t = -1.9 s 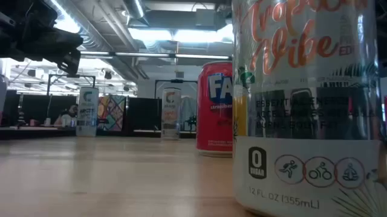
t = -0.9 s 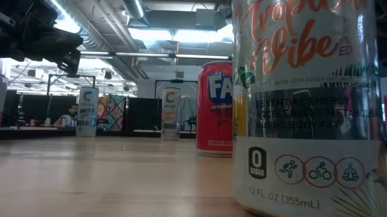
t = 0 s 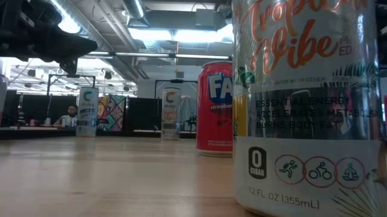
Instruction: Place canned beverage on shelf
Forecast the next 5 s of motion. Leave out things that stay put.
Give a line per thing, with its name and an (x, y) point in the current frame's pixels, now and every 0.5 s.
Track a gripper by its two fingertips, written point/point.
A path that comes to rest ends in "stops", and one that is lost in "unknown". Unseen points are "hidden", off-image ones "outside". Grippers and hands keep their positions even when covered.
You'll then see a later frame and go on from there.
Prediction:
robot's left gripper: (97, 47)/(96, 46) (100, 37)/(99, 35) (103, 16)/(103, 15) outside (148, 12)/(155, 4) (170, 29)/(177, 23) (171, 52)/(183, 43) (175, 70)/(186, 61) (176, 76)/(185, 71) (171, 89)/(178, 86) (170, 92)/(177, 90)
robot's right gripper: (317, 45)/(314, 48) (307, 50)/(306, 55) (306, 50)/(305, 56) (302, 54)/(301, 59) (302, 48)/(301, 53) (303, 41)/(302, 46) (303, 41)/(302, 46) (303, 40)/(302, 45) (303, 42)/(302, 47) stops

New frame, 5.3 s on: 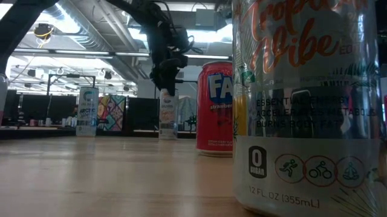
white and orange Celsius can: (169, 114) (166, 113) (170, 78) (185, 51) (205, 45) (210, 57) (212, 58) (214, 57) (217, 56) (220, 58) (222, 59)
robot's left gripper: (167, 98)/(172, 96) (168, 98)/(172, 97) (168, 62)/(173, 59) (178, 36)/(184, 31) (197, 29)/(204, 22) (201, 44)/(208, 38) (202, 45)/(209, 39) (204, 44)/(211, 37) (208, 40)/(215, 33) (210, 39)/(217, 31) (218, 42)/(225, 35)
robot's right gripper: (302, 45)/(302, 50) (302, 45)/(302, 50) (303, 43)/(302, 48) (303, 46)/(302, 51) (303, 47)/(302, 52) (303, 50)/(302, 55) (305, 32)/(303, 37) (281, 30)/(282, 32) (244, 60)/(244, 61) (232, 67)/(233, 68) (232, 70)/(233, 71)

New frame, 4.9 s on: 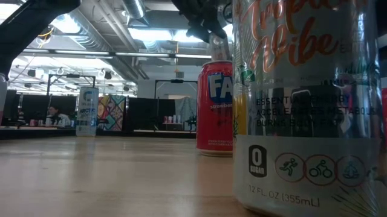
white and orange Celsius can: (222, 59) (220, 62) (216, 67) stops
robot's left gripper: (218, 42)/(225, 35) (216, 45)/(223, 39) (212, 54)/(219, 48) (212, 54)/(220, 48) (214, 52)/(223, 45) (205, 29)/(215, 18) (159, 8)/outside (123, 8)/outside (132, 13)/outside outside outside
robot's right gripper: (233, 70)/(233, 70) (231, 72)/(232, 73) (233, 61)/(234, 62) (235, 61)/(235, 63) (235, 61)/(235, 63) (236, 57)/(236, 58) (259, 17)/(259, 19) outside outside outside outside

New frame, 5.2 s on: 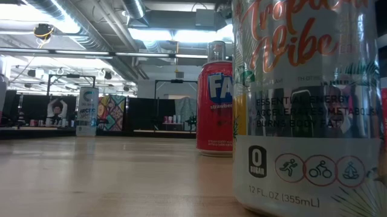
Celsius Tropical Vibe can: (307, 90) (307, 90) (307, 90) (307, 90) (290, 90) (274, 88) (258, 84) (199, 110) (120, 136) (130, 135) (137, 135)
robot's left gripper: outside outside outside outside outside outside outside outside (122, 65)/outside (114, 160)/(139, 131) (109, 157)/(110, 140)
robot's right gripper: outside outside outside outside outside outside outside outside outside/(289, 16) outside/(301, 26) outside/(299, 15)

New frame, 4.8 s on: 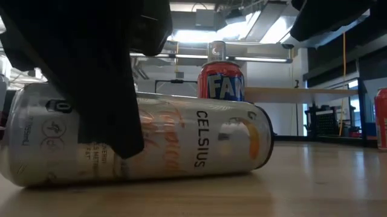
Celsius Tropical Vibe can: (137, 135) hidden hidden hidden hidden hidden hidden (226, 38) (223, 56) (218, 61) (219, 60)
robot's left gripper: (110, 180)/(125, 170) outside outside outside outside outside outside outside outside outside outside
robot's right gripper: outside/(298, 25) outside outside outside outside outside outside (217, 12)/(219, 21) (213, 33)/(215, 41) (209, 40)/(212, 47) (210, 37)/(214, 47)

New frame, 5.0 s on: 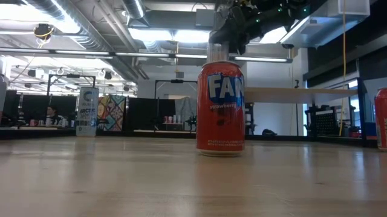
white and blue Celsius Arctic can: (87, 112) (87, 112) (87, 112) (87, 112) (87, 112) (87, 112) (87, 112) (90, 112) (95, 112) (120, 66) (175, 14)
robot's left gripper: outside outside (144, 12)/outside (109, 58)/(129, 53) (89, 67)/(106, 73) (81, 77)/(99, 83) (82, 85)/(99, 92) (81, 97)/(99, 103) (92, 101)/(102, 103) (114, 61)/(123, 58) (155, 7)/outside
robot's right gripper: (209, 38)/(214, 48) outside/(231, 12) outside outside/(259, 9) (250, 16)/(249, 33) (247, 20)/(247, 37) (248, 20)/(247, 37) (249, 21)/(248, 38) (249, 21)/(249, 39) (251, 13)/(249, 34) outside/(237, 3)

